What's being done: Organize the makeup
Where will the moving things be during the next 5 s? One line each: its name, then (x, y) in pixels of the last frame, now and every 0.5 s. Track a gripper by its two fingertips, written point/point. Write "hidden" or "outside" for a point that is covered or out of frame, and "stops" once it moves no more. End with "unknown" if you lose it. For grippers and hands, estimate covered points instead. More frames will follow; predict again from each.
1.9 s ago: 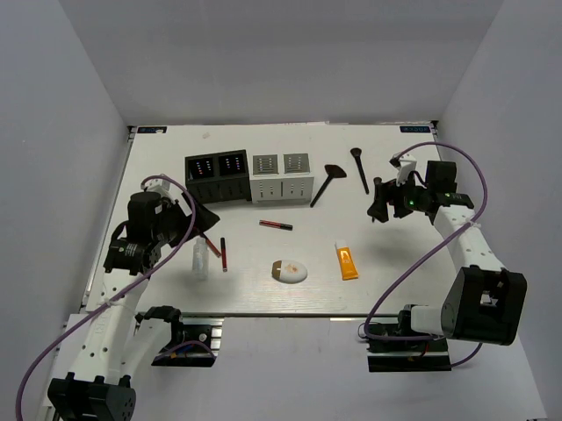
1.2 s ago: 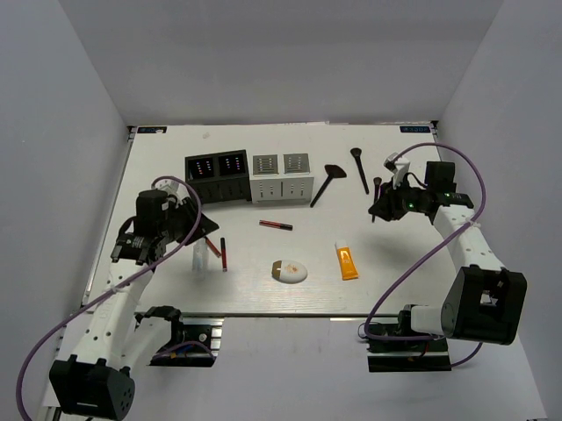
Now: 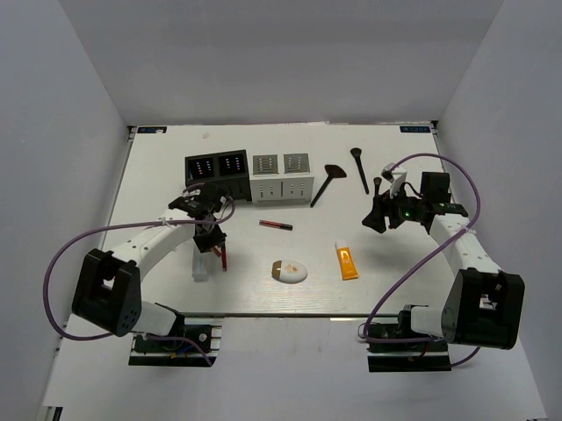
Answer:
orange-red lip gloss: (210, 245) (210, 245) (210, 245) (210, 245) (210, 245) (211, 244) (213, 227) (218, 213) (233, 181) (212, 165) (210, 170)
robot's left gripper: (210, 249)/(217, 246) (214, 244)/(220, 241) (213, 245)/(219, 242) (211, 249)/(218, 244) (210, 253)/(217, 249) (214, 249)/(217, 248) (216, 231)/(218, 229) (225, 219)/(228, 218) (236, 185)/(238, 183) (213, 161)/(214, 158) (213, 167)/(213, 164)

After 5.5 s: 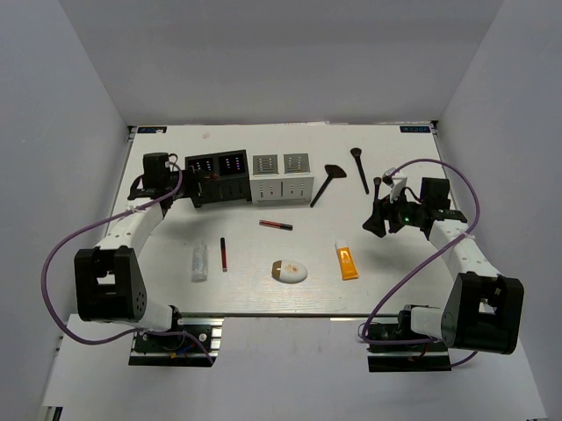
dark red lip gloss with black cap: (223, 254) (223, 254) (223, 254) (223, 254) (223, 254) (223, 254) (227, 249) (231, 237) hidden hidden hidden
robot's left gripper: (213, 177)/(213, 174) (215, 183)/(211, 166) (215, 148)/(216, 145) (224, 250)/(242, 243) (223, 255)/(235, 253) (217, 251)/(231, 250) (224, 250)/(227, 250) (229, 216)/(232, 215) (201, 166)/(204, 164) (187, 158)/(190, 156) (186, 158)/(200, 152)
robot's right gripper: (364, 225)/(377, 216) (363, 226)/(377, 217) (363, 226)/(375, 218) (354, 228)/(365, 216) (351, 230)/(362, 218) (351, 230)/(363, 218) (352, 231)/(363, 219) (352, 231)/(364, 220) (350, 230)/(361, 217) (351, 231)/(362, 217) (341, 230)/(350, 210)

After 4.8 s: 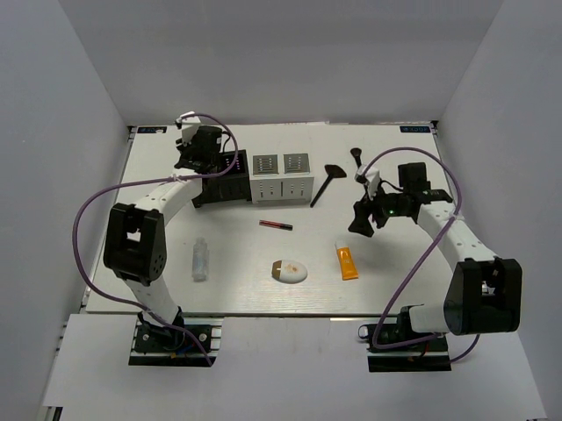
red lip gloss with black cap: (276, 225) (276, 225) (276, 225) (276, 225) (276, 225) (275, 220) (265, 195) (243, 163) hidden (213, 169) (210, 172)
robot's left gripper: (187, 159)/(195, 156) (182, 151)/(197, 144) (169, 193)/(195, 179) (166, 224)/(192, 208) (165, 230)/(190, 214) (165, 231)/(189, 214) (162, 238)/(185, 220) (160, 243)/(183, 224) (156, 248)/(178, 229) stops
robot's right gripper: (348, 228)/(359, 212) (329, 233)/(334, 212) (303, 226)/(305, 204) (286, 237)/(287, 215) (281, 230)/(283, 214) (283, 228)/(283, 226) (270, 185)/(270, 182) (246, 160)/(245, 157) (220, 156)/(220, 154) (222, 168)/(221, 165) (218, 169)/(217, 167)

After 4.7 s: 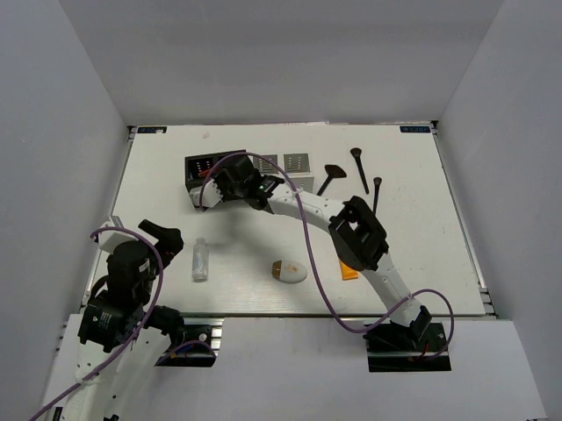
clear plastic bottle: (200, 261) (200, 261) (200, 261) (200, 261) (200, 261) (200, 261) (201, 253) (211, 229) (221, 206) (229, 172) (231, 157)
robot's left gripper: (155, 249)/(176, 229) (155, 249)/(176, 229) (155, 249)/(176, 229) (154, 249)/(176, 229) (170, 247)/(193, 229) (184, 257)/(206, 244) (189, 253)/(211, 245) (193, 256)/(207, 251) (207, 226)/(220, 221) (225, 153)/(237, 148) (218, 146)/(231, 142)
robot's right gripper: (221, 168)/(220, 166) (217, 170)/(215, 168) (215, 170)/(213, 168) (214, 170)/(209, 163) (233, 160)/(230, 149) (296, 145)/(296, 145) (314, 194)/(315, 191) (321, 190)/(324, 184) (322, 191)/(325, 186) (324, 190)/(327, 185) (328, 195)/(332, 190)

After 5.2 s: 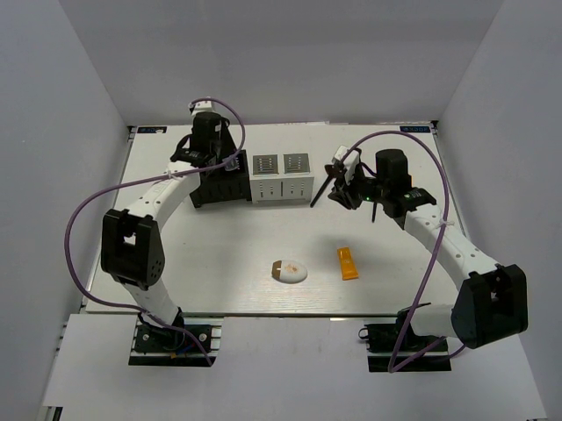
white oval bottle with brown cap: (290, 271) (290, 271) (290, 271) (290, 271) (290, 271) (290, 271) (290, 271) (290, 267) (285, 241) (271, 182) (264, 151)
robot's left gripper: (218, 147)/(231, 143) (218, 157)/(231, 153) (217, 168)/(233, 163) (215, 174)/(233, 169) (189, 193)/(215, 182) (179, 229)/(203, 214) (176, 235)/(200, 219) (174, 239)/(198, 223) stops
robot's right gripper: (329, 195)/(332, 189) (325, 200)/(330, 191) (325, 203)/(330, 192) (325, 205)/(329, 194) (318, 262)/(310, 237) (300, 280)/(294, 255) (287, 283)/(284, 258) (277, 271)/(277, 259) (266, 248)/(266, 230) (251, 180)/(256, 163) (250, 145)/(257, 131)

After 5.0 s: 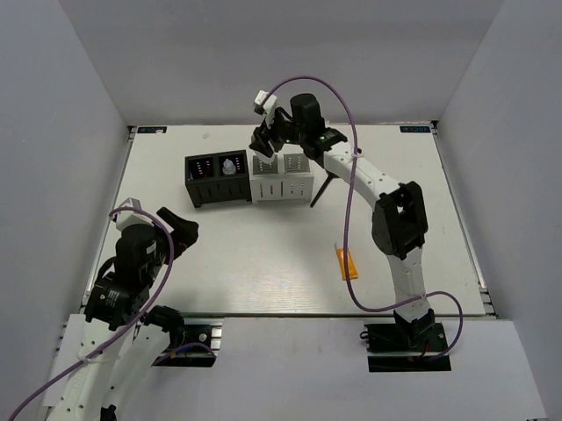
white oval bottle with brown cap: (264, 151) (265, 159) (269, 164) (270, 172) stops
robot's left gripper: (172, 240)/(195, 223) (184, 232)/(206, 218) (218, 216)/(231, 210) (278, 208)/(278, 208) (334, 236)/(356, 237) (328, 252)/(348, 253) (315, 256)/(339, 258) (288, 258)/(311, 255) (237, 273)/(258, 263) (227, 279)/(248, 265) (221, 281)/(241, 266)
robot's right gripper: (250, 145)/(257, 131) (252, 155)/(259, 143) (262, 152)/(273, 137) (309, 139)/(309, 139) (376, 188)/(389, 187) (384, 195)/(399, 195) (379, 199)/(395, 197) (366, 249)/(371, 231) (350, 281)/(346, 258) (335, 277)/(332, 255) (331, 267)/(330, 257)

